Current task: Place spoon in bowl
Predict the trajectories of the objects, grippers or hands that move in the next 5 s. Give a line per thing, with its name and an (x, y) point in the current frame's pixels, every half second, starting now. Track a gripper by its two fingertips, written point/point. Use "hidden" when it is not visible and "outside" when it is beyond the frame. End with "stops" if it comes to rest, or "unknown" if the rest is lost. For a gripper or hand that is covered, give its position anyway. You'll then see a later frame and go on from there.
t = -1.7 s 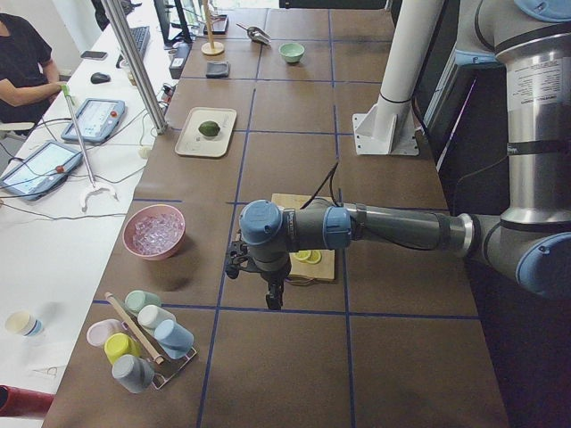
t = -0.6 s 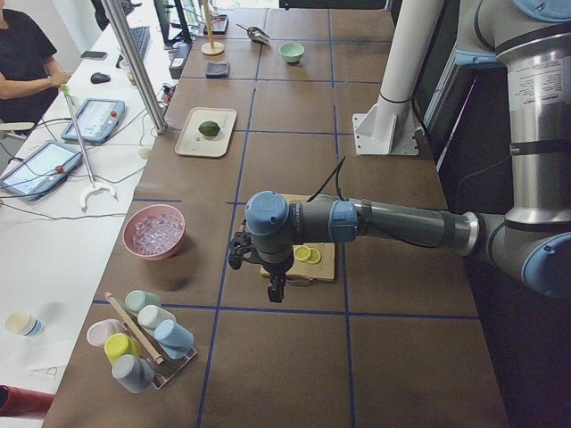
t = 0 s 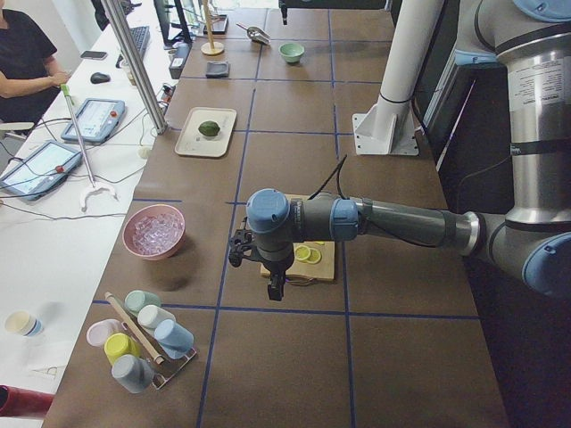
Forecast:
green bowl: (292, 53) (292, 53) (292, 53) (291, 54) (289, 64) (286, 83) (284, 112) (283, 116) (282, 120) stops
robot's left gripper: (280, 295)/(286, 264) (280, 294)/(285, 263) (279, 293)/(285, 262) (279, 292)/(285, 261) (279, 292)/(285, 261) (278, 290)/(285, 259) (278, 290)/(285, 259) (278, 290)/(285, 259) (277, 284)/(284, 254) (276, 250)/(284, 224) (282, 224)/(287, 203)
robot's right gripper: (287, 26)/(286, 21) (288, 43)/(289, 36) (292, 49)/(293, 42) (293, 50)/(293, 47) (292, 54)/(292, 54) (291, 83)/(291, 83) (290, 109)/(291, 109) (288, 119)/(289, 118) (288, 119)/(292, 115) (280, 87)/(289, 82) (281, 65)/(288, 60)

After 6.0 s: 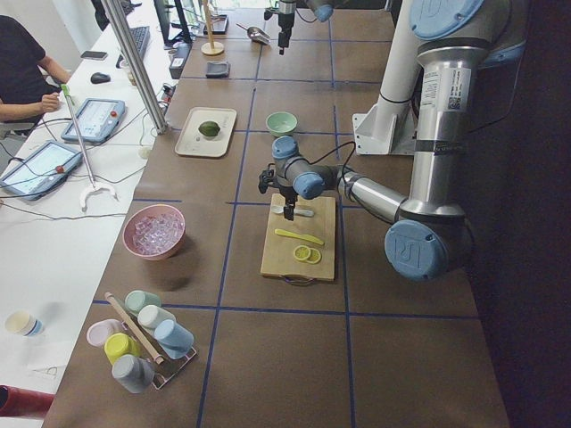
white spoon: (292, 211) (292, 211) (292, 211) (292, 210) (292, 180) (293, 146) (292, 120) (288, 117) (287, 121) hidden hidden
robot's left gripper: (292, 220)/(296, 202) (291, 220)/(294, 206) (291, 218)/(293, 208) (292, 214)/(293, 211) (287, 186)/(288, 183) (293, 145)/(293, 142) (293, 122)/(293, 119) (288, 121)/(289, 118) (287, 123)/(287, 120) (286, 125)/(287, 117) (278, 129)/(281, 117)

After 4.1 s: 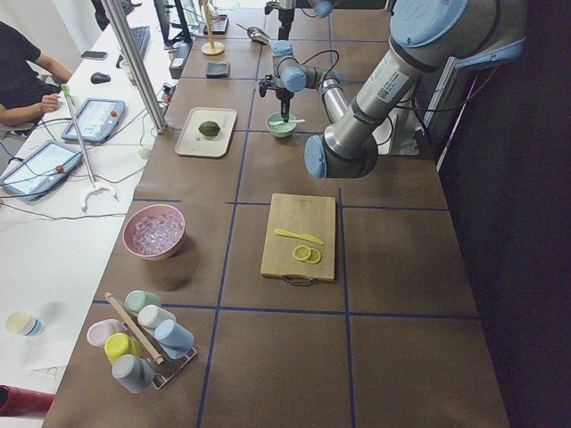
robot's left gripper: (287, 123)/(287, 120) (285, 125)/(287, 115) (277, 134)/(280, 121) (268, 171)/(277, 157) (251, 235)/(265, 212) (253, 283)/(262, 253) (260, 295)/(263, 263) (258, 300)/(263, 268) (258, 298)/(264, 266) (263, 299)/(268, 268) (270, 301)/(275, 269)
robot's right gripper: (282, 51)/(287, 43) (283, 51)/(287, 44) (282, 47)/(286, 39) (282, 33)/(282, 25) (284, 17)/(281, 9) (286, 9)/(284, 2) (289, 10)/(288, 3) stops

